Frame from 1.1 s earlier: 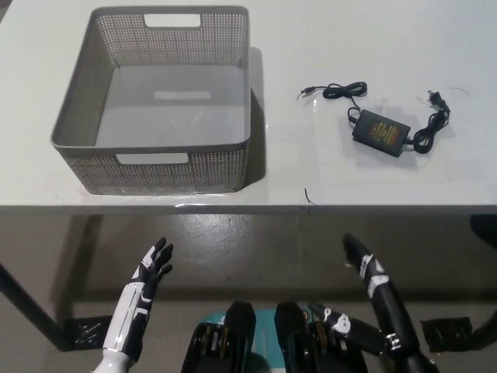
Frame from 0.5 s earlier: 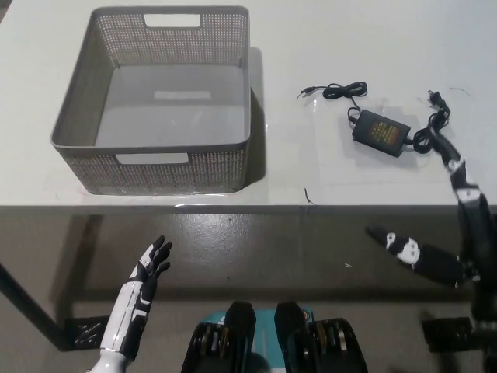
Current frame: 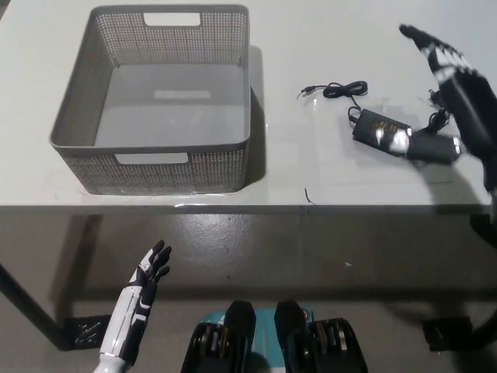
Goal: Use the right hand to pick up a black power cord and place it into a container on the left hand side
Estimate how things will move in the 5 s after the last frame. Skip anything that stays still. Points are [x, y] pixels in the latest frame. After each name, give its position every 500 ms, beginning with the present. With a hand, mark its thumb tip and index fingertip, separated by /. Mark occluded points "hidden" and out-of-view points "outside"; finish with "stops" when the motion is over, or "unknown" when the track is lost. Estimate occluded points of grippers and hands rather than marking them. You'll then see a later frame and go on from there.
black power cord with adapter: [384, 125] [384, 125] [384, 125] [384, 125] [383, 125] [387, 120] [391, 105] [394, 86] [393, 19] hidden hidden
left robot hand: [151, 281]/[162, 242] [151, 286]/[161, 246] [151, 286]/[162, 246] [154, 281]/[165, 242] [156, 278]/[167, 238] [155, 277]/[166, 236] [155, 275]/[166, 232] [155, 271]/[166, 227] [155, 270]/[166, 226] [155, 276]/[165, 231] [160, 278]/[169, 232]
right robot hand: [363, 134]/[401, 28] [369, 91]/[401, 19] [378, 115]/[408, 66] [363, 149]/[390, 106] [356, 154]/[383, 110] [369, 145]/[386, 106] [381, 124]/[392, 88] [384, 100]/[397, 63] [378, 27]/[402, 0] outside outside

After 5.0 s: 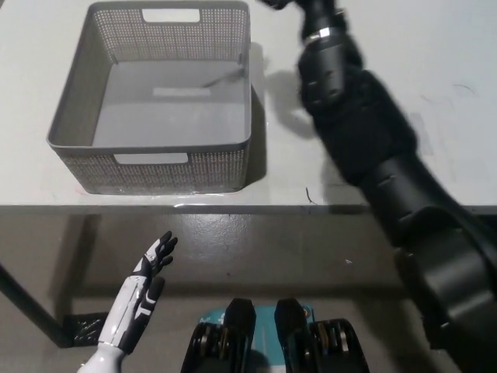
black power cord with adapter: hidden [165, 0] [155, 37] [146, 117] [149, 139] stops
left robot hand: [160, 278]/[169, 232] [172, 272]/[182, 225] [182, 267]/[193, 220] [196, 265]/[205, 217] [204, 267]/[212, 220] [207, 269]/[214, 223] [203, 265]/[210, 220] [190, 254]/[198, 211] [185, 251]/[193, 208] [183, 250]/[192, 207] [182, 258]/[191, 216]
right robot hand: outside [156, 2]/[172, 0] [144, 40]/[159, 0] [130, 72]/[155, 2] [178, 70]/[210, 7] [241, 56]/[293, 15] [349, 181]/[394, 106] [355, 260]/[391, 193] [344, 273]/[375, 209] [340, 276]/[370, 211] [339, 280]/[367, 215]

